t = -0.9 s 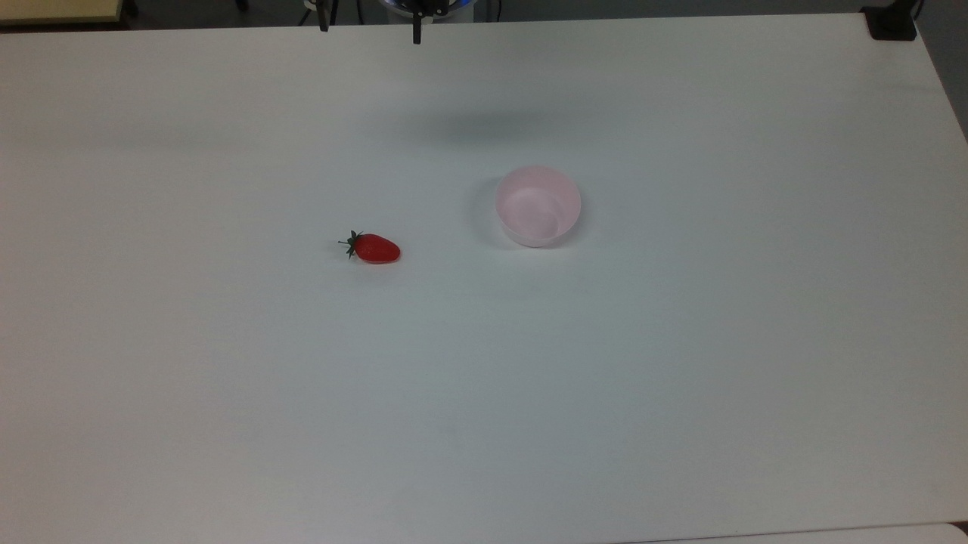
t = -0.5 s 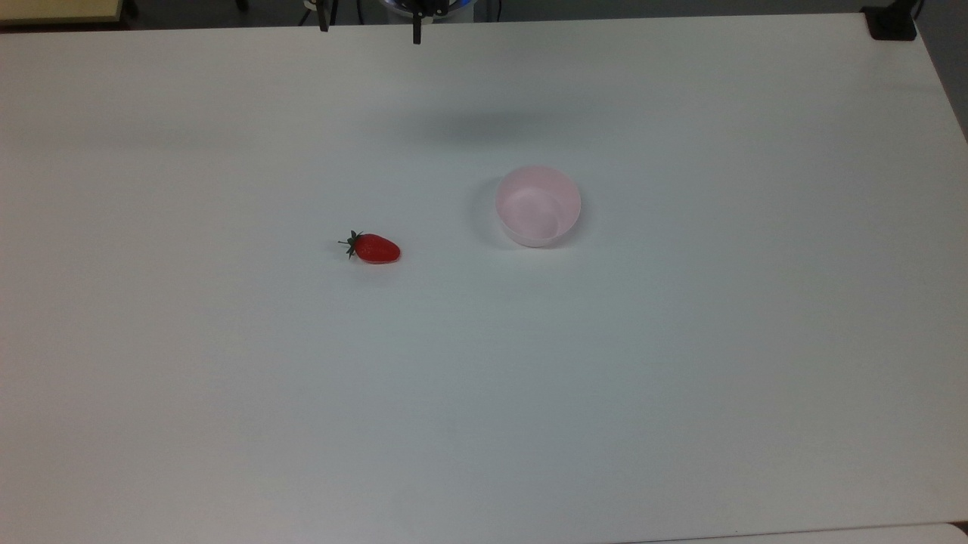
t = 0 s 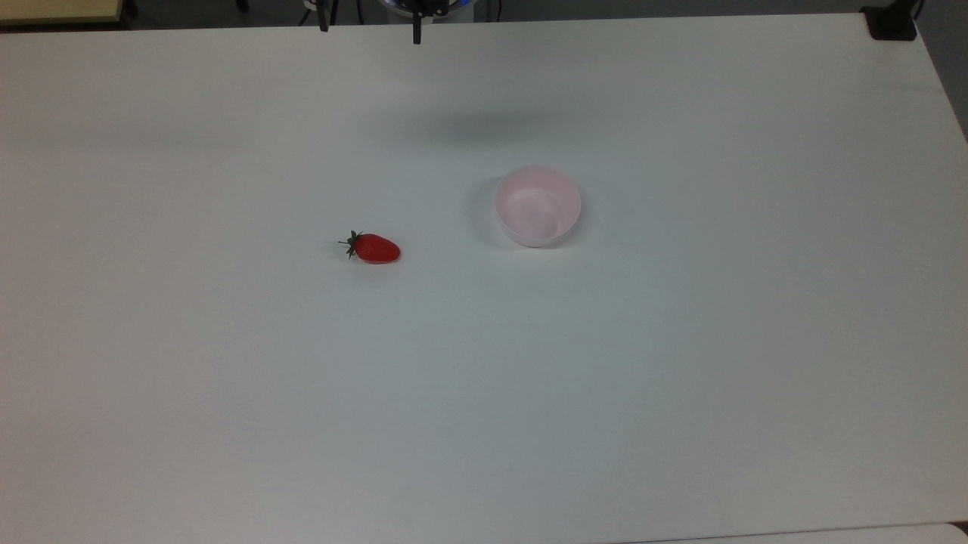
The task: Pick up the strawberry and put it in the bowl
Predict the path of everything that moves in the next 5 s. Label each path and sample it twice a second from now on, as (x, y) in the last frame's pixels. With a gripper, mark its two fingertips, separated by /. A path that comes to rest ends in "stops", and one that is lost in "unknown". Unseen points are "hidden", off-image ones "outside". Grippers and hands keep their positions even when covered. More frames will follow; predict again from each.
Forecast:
red strawberry: (374, 248) (374, 248) (374, 248) (374, 248) (374, 248) (372, 262) (372, 265) (408, 244) (486, 212) (543, 194) (551, 205)
gripper: (331, 26)/(417, 37) (329, 29)/(415, 39) (326, 70)/(409, 76) (340, 158)/(413, 163) (360, 214)/(411, 244) (367, 251)/(394, 281) (369, 258)/(388, 280) (395, 238)/(424, 248) (497, 205)/(527, 206) (520, 191)/(555, 189) (492, 178)/(559, 179)

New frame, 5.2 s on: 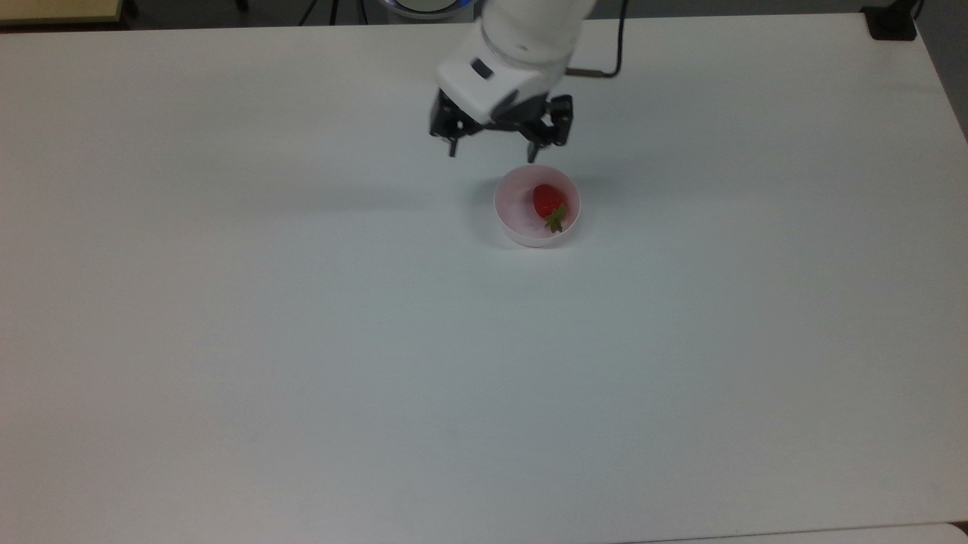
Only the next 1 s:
gripper: (459, 153)/(532, 159) (390, 91)/(470, 107) (352, 49)/(436, 65)

